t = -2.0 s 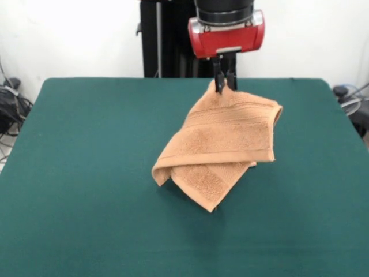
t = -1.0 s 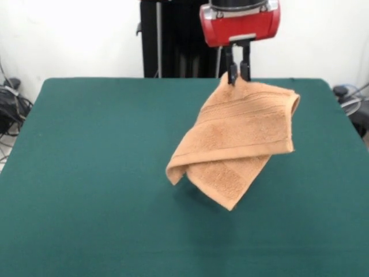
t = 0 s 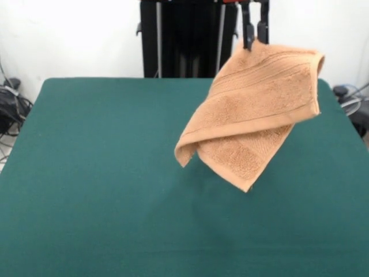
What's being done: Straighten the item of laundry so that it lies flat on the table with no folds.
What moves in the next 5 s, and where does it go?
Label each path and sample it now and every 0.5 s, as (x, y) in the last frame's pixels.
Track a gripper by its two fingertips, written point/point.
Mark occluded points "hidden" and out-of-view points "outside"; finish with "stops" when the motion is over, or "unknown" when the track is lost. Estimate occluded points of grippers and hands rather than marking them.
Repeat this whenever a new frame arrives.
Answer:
orange towel: (251, 109) (206, 127) (175, 141) (170, 148) (170, 148) (175, 161) (176, 164) stops
gripper: (259, 47)/(259, 47) (220, 56)/(220, 56) (182, 84)/(182, 84) (182, 98)/(182, 98) (184, 99)/(184, 99) (200, 99)/(176, 103) (200, 100)/(176, 104) (208, 114)/(183, 118) (214, 108)/(190, 112) (211, 115)/(188, 119) (196, 121)/(172, 125)

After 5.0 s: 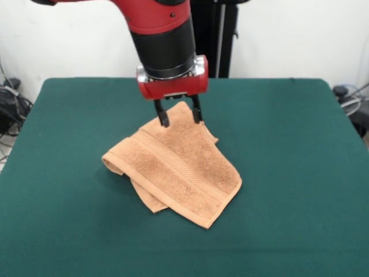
gripper: (196, 121)/(172, 125) (181, 126)/(156, 129) (173, 128)/(147, 131) (163, 130)/(138, 132) (161, 133)/(137, 136) (160, 135)/(136, 137) (152, 136)/(128, 138) (148, 139)/(123, 142) (152, 148)/(127, 151) (141, 149)/(116, 151) (109, 140)/(85, 141)

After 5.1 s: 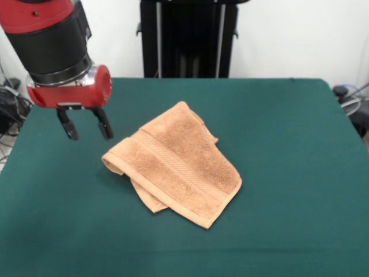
gripper: (105, 138)/(81, 139) (122, 133)/(98, 135) (133, 131)/(109, 132) (141, 135)/(118, 138) (149, 140)/(127, 143) (152, 142)/(130, 145) (149, 143)/(127, 146) (149, 143)/(128, 146) (157, 149)/(137, 152) (161, 152)/(142, 155) (148, 156)/(147, 156)

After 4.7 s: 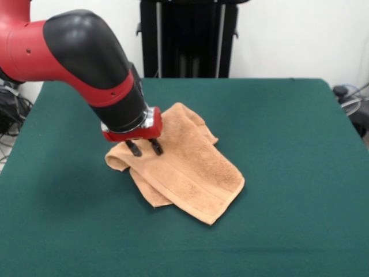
gripper: (160, 153)/(141, 156) (146, 158)/(146, 158) (149, 158)/(142, 159) (155, 157)/(136, 159) (146, 154)/(126, 156) (150, 160)/(130, 163) (150, 163)/(131, 165) (150, 165)/(131, 167) (146, 166)/(130, 168) (136, 169)/(135, 169) (136, 169)/(135, 169)

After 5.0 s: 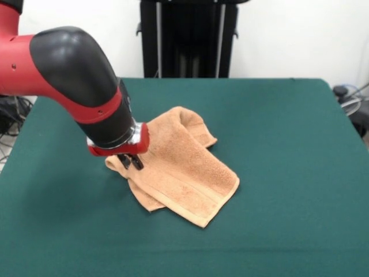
orange towel: (174, 167) (177, 164) (183, 155) (197, 146) (213, 144) (228, 192) stops
gripper: (136, 169)/(135, 169) (139, 160)/(139, 160) (147, 140)/(146, 140) (169, 121)/(168, 121) (202, 100)/(201, 100) (238, 92)/(213, 96) (243, 89)/(217, 94) (232, 93)/(207, 97) (218, 115)/(195, 118) (214, 125)/(192, 129) (216, 131)/(195, 134)

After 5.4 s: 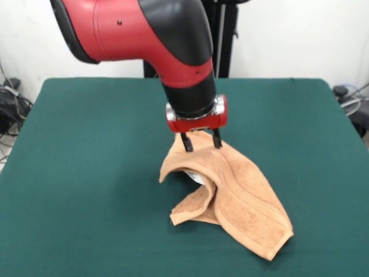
gripper: (217, 144)/(196, 148) (215, 156)/(194, 159) (203, 159)/(203, 159) (203, 161)/(203, 161) (203, 141)/(203, 141) (201, 139)/(201, 139) (212, 137)/(190, 141) (210, 138)/(187, 141) (209, 145)/(188, 148) (211, 151)/(190, 153) (206, 152)/(183, 155)

